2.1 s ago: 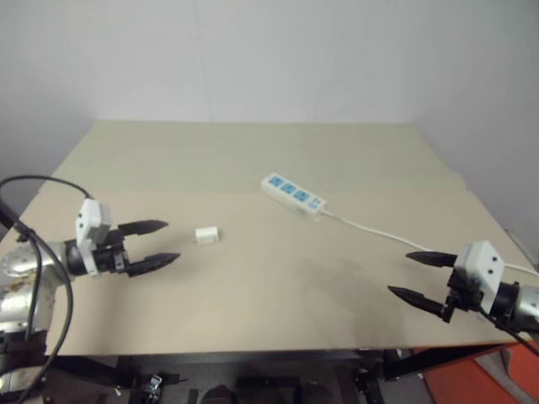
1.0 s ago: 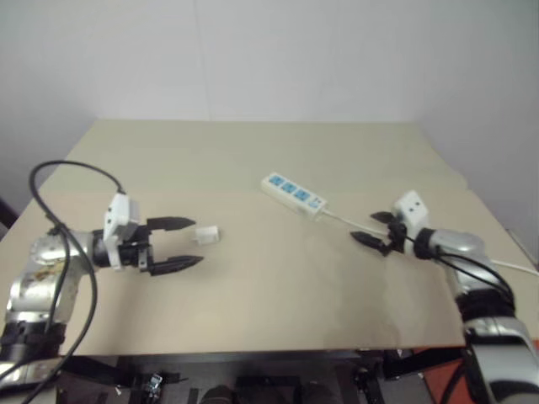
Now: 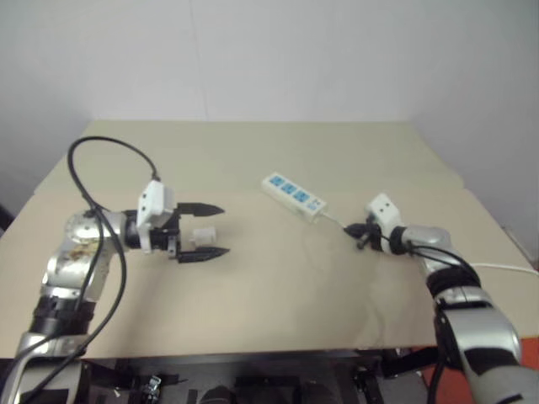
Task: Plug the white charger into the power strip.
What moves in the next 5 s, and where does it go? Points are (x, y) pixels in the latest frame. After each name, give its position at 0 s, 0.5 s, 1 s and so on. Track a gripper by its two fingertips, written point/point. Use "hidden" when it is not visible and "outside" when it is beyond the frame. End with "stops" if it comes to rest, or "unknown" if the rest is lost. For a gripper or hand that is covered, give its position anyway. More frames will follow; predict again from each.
white power strip with blue sockets: (293, 194) (300, 212) (304, 226) (303, 230) (302, 230) (302, 231) (288, 250) (275, 269) (270, 272) stops
left gripper: (225, 211)/(230, 250) (229, 211)/(235, 249) (234, 211)/(238, 250) (236, 211)/(240, 249) (236, 212)/(240, 250) (235, 212)/(240, 250) (208, 213)/(234, 238) (181, 214)/(227, 226) (175, 222)/(220, 232) (177, 234)/(213, 243) (185, 239)/(212, 247)
right gripper: (345, 227)/(343, 230) (356, 236)/(343, 244) (365, 236)/(341, 250) (351, 239)/(325, 254) (338, 238)/(313, 252) (328, 238)/(303, 251) (316, 248)/(301, 270) (305, 258)/(298, 288) (300, 260)/(294, 292) stops

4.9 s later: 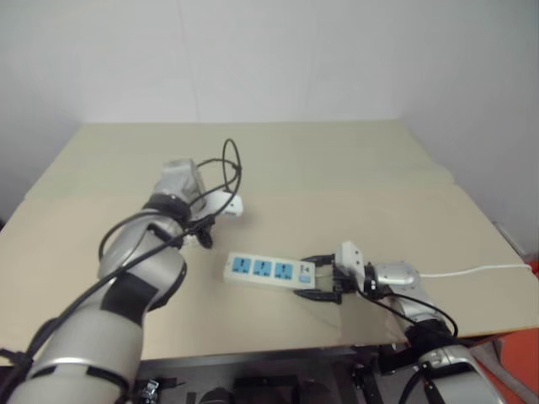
white charger: (195, 238) (203, 232) (267, 217) (273, 239) (279, 261) (280, 267) (280, 272) (277, 275) stops
white power strip with blue sockets: (269, 271) (269, 271) (269, 274) (267, 276) (264, 278) (264, 279) (262, 280) stops
left gripper: (182, 240)/(211, 248) (196, 236)/(216, 242) (280, 202)/(280, 211) (287, 226)/(286, 236) (294, 249)/(293, 260) (296, 256)/(294, 268) (295, 262)/(292, 273) (291, 267)/(288, 279) (288, 269)/(287, 281) (282, 269)/(282, 285) (269, 263)/(265, 294)
right gripper: (299, 260)/(293, 291) (299, 260)/(292, 291) (300, 263)/(293, 295) (298, 265)/(291, 297) (295, 266)/(288, 298) (295, 267)/(288, 299) (294, 268)/(286, 300) (293, 268)/(286, 300) stops

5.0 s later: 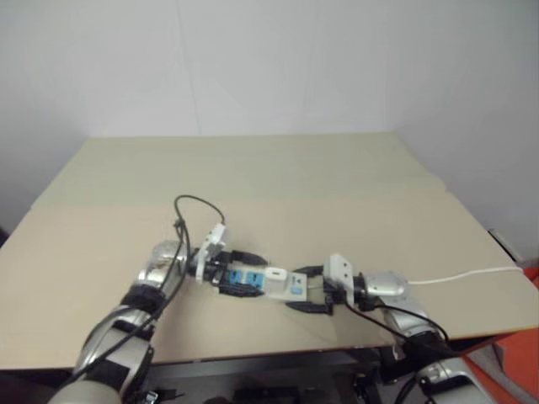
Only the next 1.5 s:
left gripper: (269, 263)/(265, 294) (243, 230)/(241, 264) (175, 244)/(174, 279) (179, 244)/(179, 279)
right gripper: (291, 271)/(285, 304) (310, 267)/(307, 300) (383, 268)/(383, 312) (388, 274)/(389, 318)

